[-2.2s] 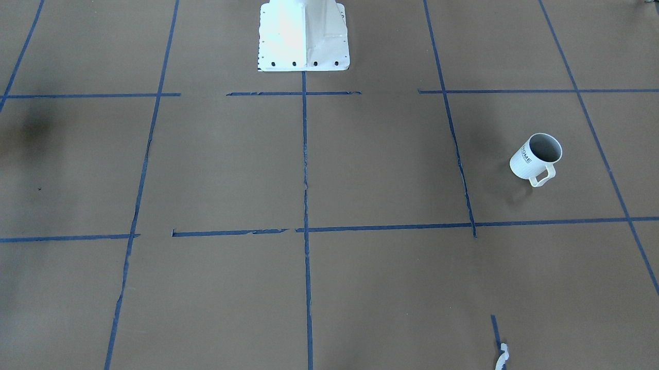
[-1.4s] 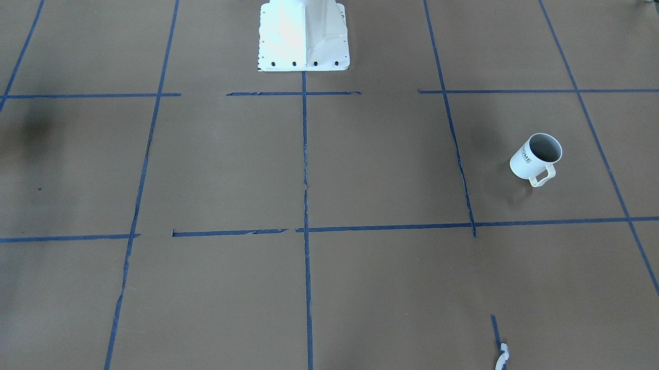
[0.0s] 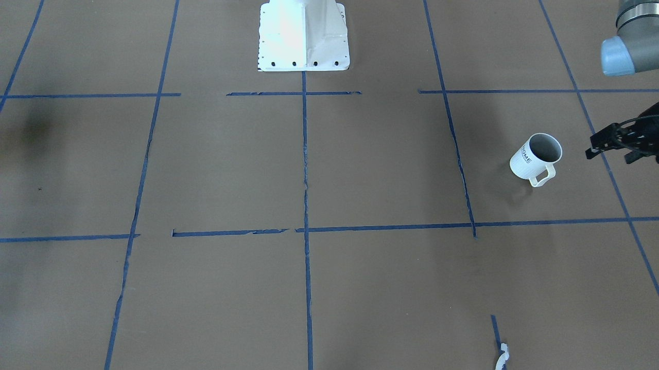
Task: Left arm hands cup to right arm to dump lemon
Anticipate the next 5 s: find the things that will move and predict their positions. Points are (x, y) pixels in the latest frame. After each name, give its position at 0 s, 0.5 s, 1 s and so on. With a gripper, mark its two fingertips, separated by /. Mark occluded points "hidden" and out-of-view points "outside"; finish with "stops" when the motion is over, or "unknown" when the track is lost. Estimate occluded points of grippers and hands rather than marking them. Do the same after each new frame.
white mug: (535, 158) (535, 158) (532, 159) (527, 159) (509, 164) (471, 176) (398, 176) (334, 174) (290, 166) (272, 156) (267, 144)
yellow lemon: hidden hidden hidden hidden hidden hidden hidden (333, 175) (291, 167) (273, 157) (268, 144)
robot's left gripper: (595, 152)/(562, 149) (571, 141)/(541, 139) (554, 141)/(525, 140) (539, 143)/(530, 143) (527, 160)/(526, 160) (469, 160)/(467, 160) (404, 149)/(403, 149) (352, 162)/(350, 163) (307, 155)/(305, 157) (282, 132)/(281, 134) (275, 119)/(273, 121)
robot's right gripper: outside outside outside outside outside (70, 172)/(30, 181) (155, 176)/(115, 189) (233, 152)/(191, 167) (270, 133)/(228, 145) (281, 131)/(239, 142) (283, 131)/(240, 141)

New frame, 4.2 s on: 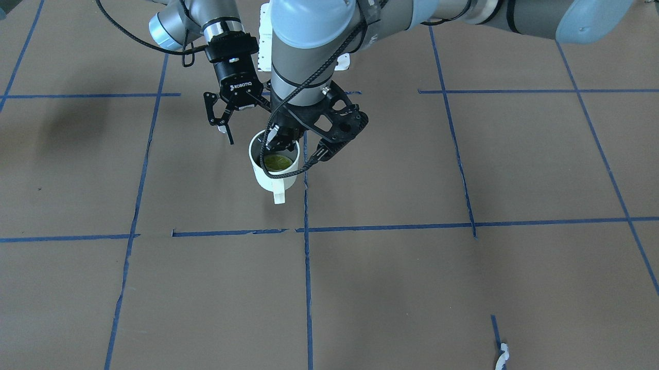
white mug: (275, 163) (270, 152) (265, 140) (260, 128) (259, 125) (237, 129) (198, 140) (158, 151) (138, 156) hidden hidden
yellow lemon: (276, 164) (271, 152) (266, 140) (261, 128) (260, 125) (239, 129) (201, 140) (163, 151) (143, 156) hidden hidden
robot's left gripper: (294, 145)/(292, 146) (279, 128)/(277, 129) (275, 116)/(274, 117) (277, 111)/(276, 112) (276, 106)/(274, 107) (284, 97)/(263, 111) (296, 80)/(257, 101) (327, 96)/(288, 120) (347, 103)/(310, 126) (363, 113)/(326, 137) (367, 117)/(331, 141)
robot's right gripper: (277, 132)/(235, 143) (282, 131)/(240, 141) (283, 131)/(240, 141) (281, 133)/(238, 143) (281, 134)/(239, 143) (282, 133)/(244, 142) (277, 134)/(239, 142) (227, 154)/(187, 161) (135, 179)/(96, 188) (15, 176)/outside outside

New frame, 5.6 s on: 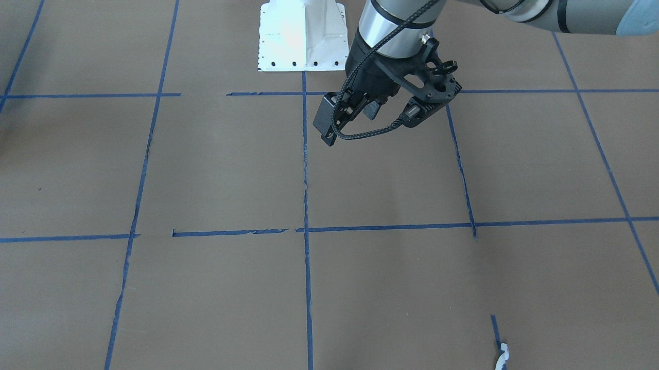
robot's left gripper: (367, 117)/(331, 141) (367, 116)/(330, 140) (365, 115)/(328, 139) (366, 115)/(328, 139) (364, 113)/(327, 136) (365, 113)/(327, 135) (366, 113)/(328, 136) (365, 115)/(327, 138) (348, 120)/(306, 141) (332, 138)/(286, 157) (312, 138)/(263, 155)
robot's right gripper: outside outside outside outside outside outside outside outside outside/(4, 242) (127, 241)/(100, 241) (221, 203)/(182, 206)

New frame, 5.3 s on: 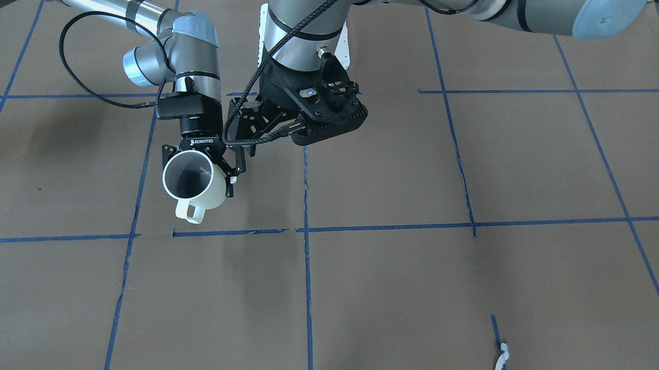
white mug: (196, 182) (210, 172) (225, 163) (234, 157) (236, 156) (238, 157) (240, 157) (282, 171) (355, 184) (452, 189) (506, 176)
robot's left gripper: (294, 131)/(245, 145) (281, 130)/(235, 143) (279, 131)/(235, 143) (273, 133)/(240, 143) (270, 136)/(245, 143) (264, 142)/(261, 143) (265, 142)/(262, 143) (295, 157)/(293, 158) (390, 172)/(388, 173) (483, 182)/(480, 182) (545, 164)/(543, 164)
robot's right gripper: (239, 188)/(198, 191) (252, 173)/(211, 175) (255, 170)/(214, 172) (259, 168)/(218, 170) (260, 168)/(219, 170) (259, 168)/(218, 170) (259, 170)/(215, 172) (259, 171)/(217, 173) (238, 195)/(193, 199) (192, 225)/(144, 233) (112, 244)/(59, 253)

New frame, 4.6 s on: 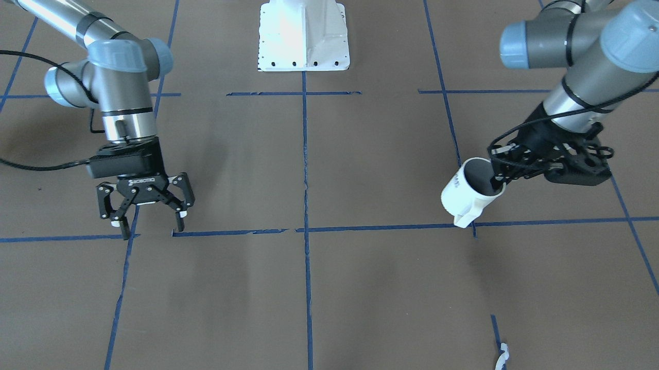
white mug: (471, 190) (514, 173) (543, 162) stops
robot's left gripper: (499, 181)/(497, 181) (550, 159)/(549, 159) (562, 146)/(560, 147) (565, 148)/(561, 149) (573, 144)/(555, 148) (616, 137)/(585, 139) outside/(642, 113) outside outside outside/(647, 79) outside/(648, 83)
robot's right gripper: (179, 230)/(130, 238) (98, 245)/(45, 253) (73, 242)/(19, 250) (70, 237)/(18, 245) outside outside outside outside outside outside outside

